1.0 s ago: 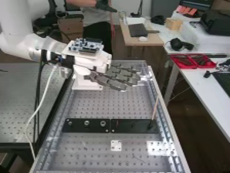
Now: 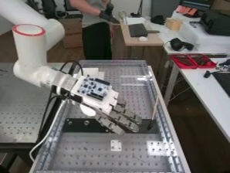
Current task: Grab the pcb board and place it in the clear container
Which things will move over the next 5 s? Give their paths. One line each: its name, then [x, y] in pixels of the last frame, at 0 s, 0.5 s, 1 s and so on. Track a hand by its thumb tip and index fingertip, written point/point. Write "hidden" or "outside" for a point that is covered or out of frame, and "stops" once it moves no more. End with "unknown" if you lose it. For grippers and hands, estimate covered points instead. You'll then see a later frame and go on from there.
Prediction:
five-fingered robot hand: [125, 107]/[141, 120] [127, 110]/[144, 123] [129, 113]/[146, 126] [129, 114]/[146, 127] [130, 116]/[146, 128] [130, 116]/[147, 128] [131, 117]/[147, 128] [131, 117]/[148, 129] [131, 118]/[148, 130] [131, 115]/[148, 126] [133, 91]/[147, 99]
human hand, black glove on the left: [114, 19]/[119, 23] [115, 21]/[120, 25] [115, 22]/[120, 26] [115, 23]/[120, 27] [116, 24]/[121, 28] [116, 24]/[122, 28] [116, 24]/[122, 28] [116, 24]/[122, 28] [117, 23]/[122, 28] [117, 20]/[122, 24] [115, 7]/[121, 10]

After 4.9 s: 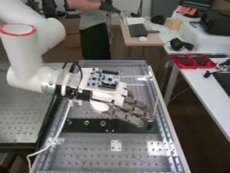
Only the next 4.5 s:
five-fingered robot hand: [133, 99]/[147, 109] [131, 58]/[147, 63] [134, 63]/[148, 67] [138, 68]/[149, 72] [138, 60]/[149, 65] [138, 49]/[150, 54] [135, 38]/[148, 44] [122, 27]/[136, 31] [112, 14]/[128, 17] [110, 4]/[126, 7]
human hand, black glove on the left: [115, 9]/[120, 12] [116, 2]/[121, 5] [118, 8]/[123, 11] [120, 13]/[125, 16] outside outside outside outside outside outside
human hand, bare on the right: [109, 34]/[110, 38] outside outside outside outside outside [129, 30]/[137, 30] [130, 30]/[138, 30] stops

